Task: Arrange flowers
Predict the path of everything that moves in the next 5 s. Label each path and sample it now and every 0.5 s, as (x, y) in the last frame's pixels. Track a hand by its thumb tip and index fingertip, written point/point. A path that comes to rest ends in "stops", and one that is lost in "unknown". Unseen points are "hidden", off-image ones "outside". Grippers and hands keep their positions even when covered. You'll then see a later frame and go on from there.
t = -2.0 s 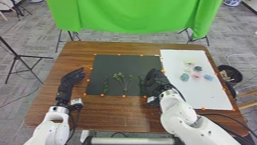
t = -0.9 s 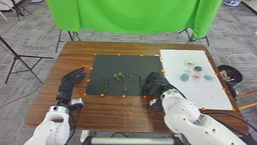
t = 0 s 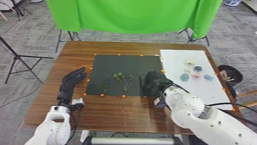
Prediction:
teal flower: (185, 77) (185, 77) (185, 77) (185, 77) (185, 77) (178, 75) (162, 69) (139, 62) (102, 65) (90, 79) (91, 81)
left robot hand: (86, 75)/(85, 68) (87, 74)/(86, 68) (87, 74)/(87, 68) (88, 74)/(87, 68) (88, 74)/(87, 68) (82, 74)/(81, 68) (69, 75)/(67, 68) (61, 74)/(58, 68) (68, 72)/(66, 67) (69, 72)/(67, 66) (72, 72)/(69, 65)
right robot hand: (145, 91)/(145, 87) (146, 91)/(146, 86) (145, 84)/(146, 77) (169, 68)/(175, 58) (177, 74)/(184, 66) (173, 79)/(179, 73) (159, 73)/(163, 67) (138, 66)/(141, 61) (102, 68)/(102, 63) (91, 81)/(88, 76) (93, 83)/(90, 78)

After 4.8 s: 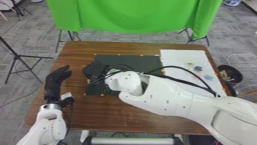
teal flower: (91, 81) hidden hidden hidden hidden hidden hidden hidden (103, 83) stops
right robot hand: (92, 83)/(88, 78) (95, 83)/(92, 78) (97, 83)/(94, 78) (97, 83)/(95, 78) (99, 84)/(97, 78) (112, 81)/(110, 74) (138, 71)/(140, 61) (165, 62)/(169, 47) (186, 63)/(194, 49) (188, 77)/(195, 68) (186, 84)/(193, 75)

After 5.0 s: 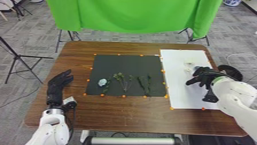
pink flower: (197, 76) (173, 67) (150, 58) (118, 53) (100, 62) hidden hidden hidden hidden (108, 72) (108, 72)
left robot hand: (73, 77)/(71, 70) (70, 76)/(68, 70) (67, 76)/(64, 69) (67, 74)/(64, 67) (68, 72)/(65, 65) (68, 71)/(64, 64) (69, 71)/(65, 64) (69, 72)/(66, 65) stops
right robot hand: (186, 84)/(193, 75) (166, 73)/(171, 65) (146, 61)/(149, 55) (118, 55)/(118, 50) (100, 64)/(98, 59) (102, 72)/(99, 67) (104, 74)/(101, 69) (106, 74)/(103, 68) (107, 75)/(104, 68) (104, 69)/(101, 61) (110, 57)/(111, 45)

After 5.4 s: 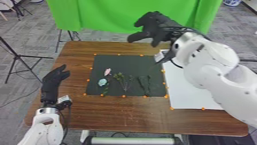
light blue flower: hidden (208, 77) (208, 77) (208, 77) (209, 77) hidden (179, 53) (146, 58) (118, 66) (113, 71) (114, 72)
left robot hand: (69, 72)/(65, 65) (71, 75)/(67, 68) (73, 76)/(69, 70) (73, 76)/(69, 70) (73, 76)/(70, 70) (73, 77)/(70, 70) (73, 77)/(69, 70) (73, 76)/(70, 70) (74, 75)/(71, 69) (76, 75)/(72, 68) (77, 74)/(74, 67)
right robot hand: (128, 39)/(135, 25) (200, 51)/(212, 44) (210, 83)/(221, 74) (206, 76)/(218, 68) (207, 78)/(212, 73) (208, 74)/(211, 69) (190, 61)/(193, 57) (147, 60)/(147, 56) (120, 68)/(118, 63) (115, 73)/(113, 69) (117, 73)/(114, 69)

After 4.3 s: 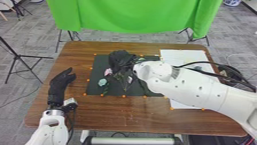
small white flower: hidden hidden hidden hidden hidden (188, 70) (188, 70) (188, 70) hidden hidden (135, 51)
right robot hand: (114, 73)/(112, 68) (116, 73)/(114, 69) (118, 73)/(115, 69) (118, 74)/(116, 70) (135, 63)/(135, 56) (155, 48)/(159, 39) (168, 62)/(172, 54) (178, 71)/(183, 65) (183, 74)/(187, 68) (169, 68)/(171, 62) (134, 55)/(136, 49)

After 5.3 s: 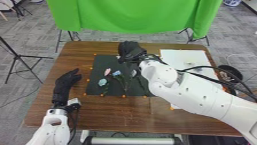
small white flower: (120, 57) (125, 65) (127, 69) (128, 74) (129, 76) stops
dark blue-grey flower: (198, 69) (198, 69) (198, 69) (198, 69) (198, 69) hidden hidden hidden (188, 59) (173, 63) (154, 67)
right robot hand: (120, 61)/(120, 55) (125, 68)/(125, 62) (127, 70)/(127, 64) (128, 70)/(128, 63) (135, 62)/(137, 53) (168, 52)/(177, 44) (186, 68)/(196, 62) (186, 64)/(193, 60) (185, 61)/(191, 57) (170, 64)/(175, 60) (152, 69)/(155, 64)

